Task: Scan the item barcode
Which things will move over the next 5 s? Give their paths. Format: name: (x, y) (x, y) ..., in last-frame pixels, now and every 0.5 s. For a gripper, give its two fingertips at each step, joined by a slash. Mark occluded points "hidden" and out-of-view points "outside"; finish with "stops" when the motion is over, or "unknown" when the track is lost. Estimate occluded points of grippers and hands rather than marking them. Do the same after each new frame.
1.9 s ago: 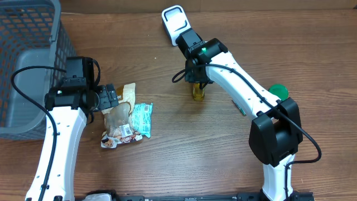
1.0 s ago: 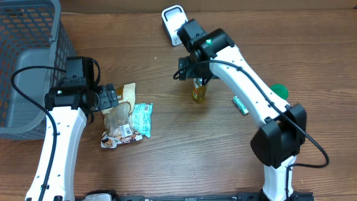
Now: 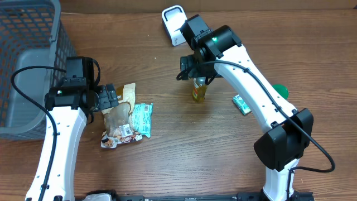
robot's right gripper: (189, 75)/(218, 73) (191, 84)/(214, 82) (193, 85)/(210, 83) (192, 84)/(209, 82) (193, 85)/(210, 83) stops

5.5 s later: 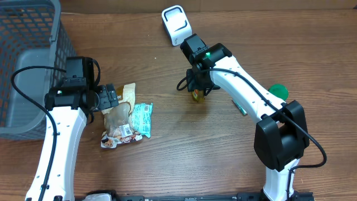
yellow liquid bottle: (199, 89) (199, 89) (199, 89) (199, 89) (199, 89) (199, 89) (198, 88) (197, 96) (196, 98) (196, 98) (199, 109)
robot's right gripper: (194, 87)/(209, 85) (194, 87)/(209, 85) (193, 87)/(210, 85) (194, 86)/(210, 84) (194, 86)/(210, 85) (197, 86)/(207, 85) (199, 81)/(208, 82) (203, 88)/(208, 90) (208, 89)/(211, 90) (208, 89)/(211, 90) (210, 98)/(213, 99)

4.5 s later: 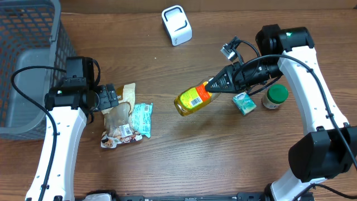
yellow liquid bottle: (196, 98) (199, 109) (201, 114) stops
robot's right gripper: (208, 89)/(211, 90) (210, 98)/(213, 99) (214, 109)/(217, 108) stops

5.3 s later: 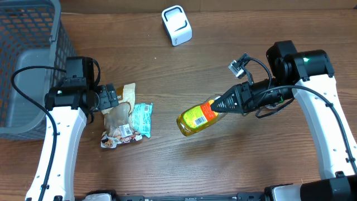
yellow liquid bottle: (201, 117) (206, 113) (212, 110) (211, 106) (206, 102) (201, 79) (196, 44) (191, 32) hidden (181, 9) (181, 10)
robot's right gripper: (214, 108)/(216, 108) (213, 102)/(215, 101) (220, 102)/(226, 102) (205, 105)/(213, 103) (205, 102)/(212, 101) (202, 76)/(210, 73) (199, 40)/(208, 37) (192, 39)/(200, 34) (183, 29)/(189, 23) (178, 16)/(184, 11) (178, 18)/(182, 13)

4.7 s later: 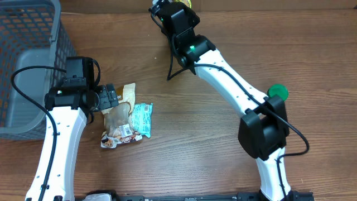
yellow liquid bottle: (181, 9) (181, 10) (183, 11) (189, 12) (204, 23) (217, 73) (228, 89) (239, 83) (245, 80) stops
robot's right gripper: (178, 14)/(183, 9) (177, 16)/(181, 12) (178, 19)/(183, 15) (184, 19)/(189, 16) (200, 28)/(207, 25) (224, 75)/(231, 74) (220, 83)/(227, 83) (239, 73)/(246, 74) (242, 72)/(260, 75) (242, 61)/(266, 65) (202, 77)/(225, 77)

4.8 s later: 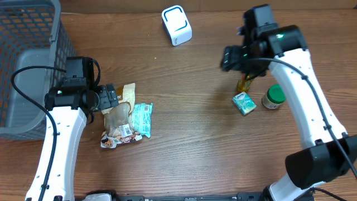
robot's left gripper: (81, 106)/(110, 97) (81, 106)/(110, 97) (81, 106)/(110, 97) (81, 106)/(110, 97) (81, 106)/(110, 97) (81, 106)/(110, 97) (81, 106)/(110, 97) (93, 105)/(116, 97) (112, 102)/(116, 101) (115, 115)/(124, 112) (122, 121)/(131, 119)
robot's right gripper: (222, 67)/(245, 69) (181, 90)/(208, 86) stops

